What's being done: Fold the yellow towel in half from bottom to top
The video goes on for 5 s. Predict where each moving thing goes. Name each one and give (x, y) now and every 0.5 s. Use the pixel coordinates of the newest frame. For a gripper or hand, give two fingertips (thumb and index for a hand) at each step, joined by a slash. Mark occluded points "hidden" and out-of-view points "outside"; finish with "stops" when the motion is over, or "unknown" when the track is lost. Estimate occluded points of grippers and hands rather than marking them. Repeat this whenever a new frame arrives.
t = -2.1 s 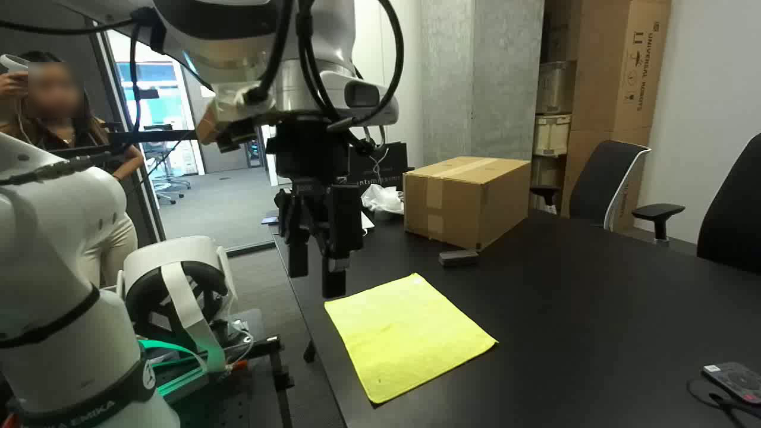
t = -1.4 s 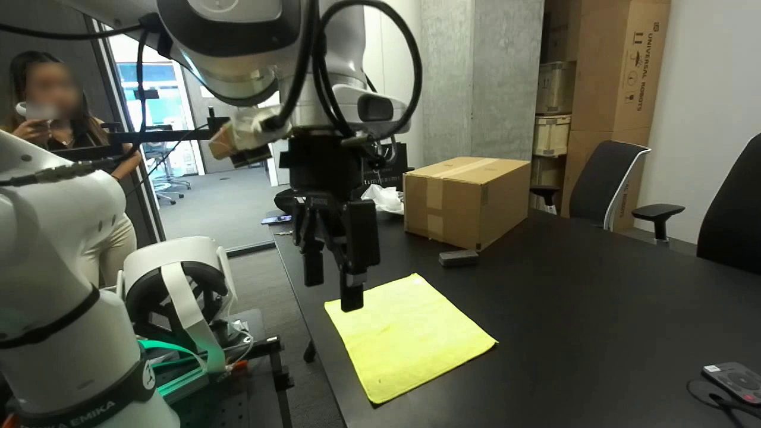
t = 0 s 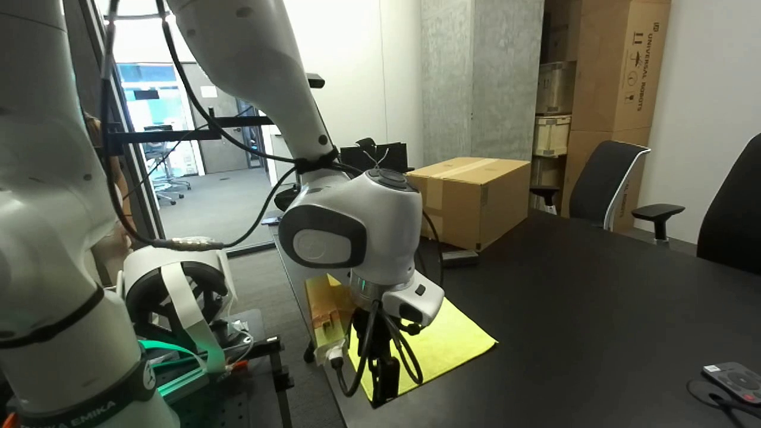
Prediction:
gripper: (379, 400)/(363, 357) (381, 382)/(368, 343) (384, 407)/(372, 365) (386, 420)/(375, 376) (386, 410)/(375, 369) (382, 405)/(372, 370) (377, 385)/(374, 374) (362, 371)/(360, 366) (366, 359)/(365, 355) (381, 351)/(379, 347) (409, 329)/(408, 326)

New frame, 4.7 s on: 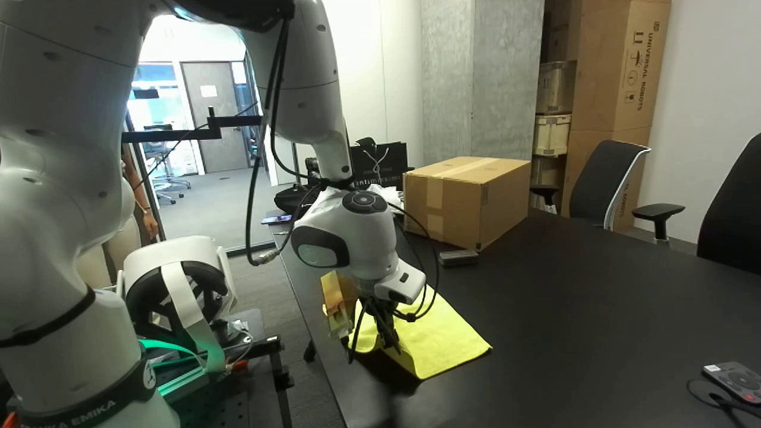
yellow towel: (413, 328) (419, 326) (425, 325) (432, 324) stops
human hand on the left: outside (137, 156)/(146, 162) (140, 152)/(149, 158) (143, 147)/(152, 153) (142, 144)/(149, 149) (140, 142)/(148, 145) (141, 144)/(151, 145) (143, 142)/(153, 145) (147, 147)/(157, 149) (151, 151)/(160, 152) (154, 153)/(163, 153)
gripper: (388, 346)/(386, 342) (423, 321)/(422, 318) (464, 317)/(462, 315) (489, 308)/(480, 295) (477, 309)/(456, 287) (425, 313)/(400, 297) (400, 319)/(370, 311) (383, 312)/(350, 312) (364, 305)/(332, 309) (363, 308)/(331, 312) (372, 305)/(340, 310)

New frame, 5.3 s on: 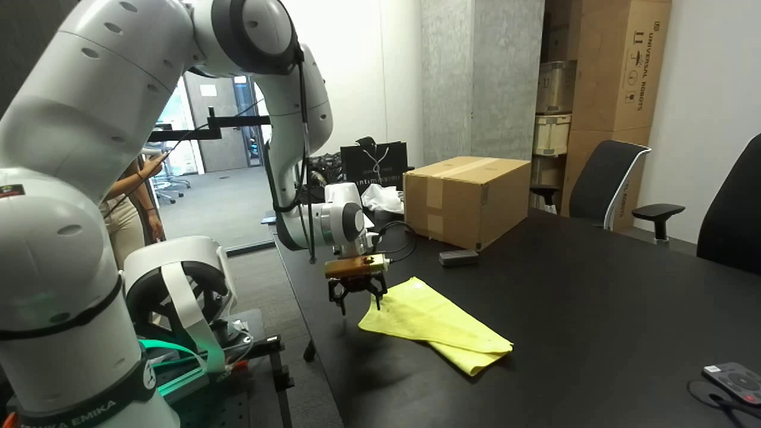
human hand on the left: (156, 156)/(167, 155) (156, 157)/(165, 156) (156, 157)/(164, 157) (153, 153)/(161, 154) (150, 145)/(158, 146) (160, 144)/(168, 147) (170, 144)/(178, 149) (181, 144)/(190, 149) (183, 145)/(193, 150) outside outside
gripper: (377, 308)/(346, 313) (387, 313)/(356, 318) (384, 318)/(363, 321) (381, 319)/(376, 319) (383, 323)/(380, 323) (394, 307)/(390, 309) (402, 286)/(399, 288) (412, 267)/(409, 269) (415, 265)/(413, 267) (415, 251)/(408, 260) (416, 238)/(399, 258)

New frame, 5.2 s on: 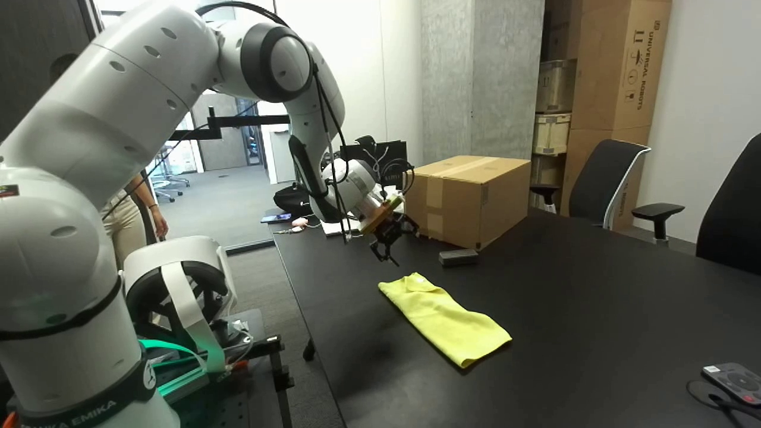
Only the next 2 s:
gripper: (421, 245)/(400, 265) (422, 264)/(391, 278) (394, 280)/(360, 282) (349, 277)/(324, 271) (323, 247)/(302, 242)

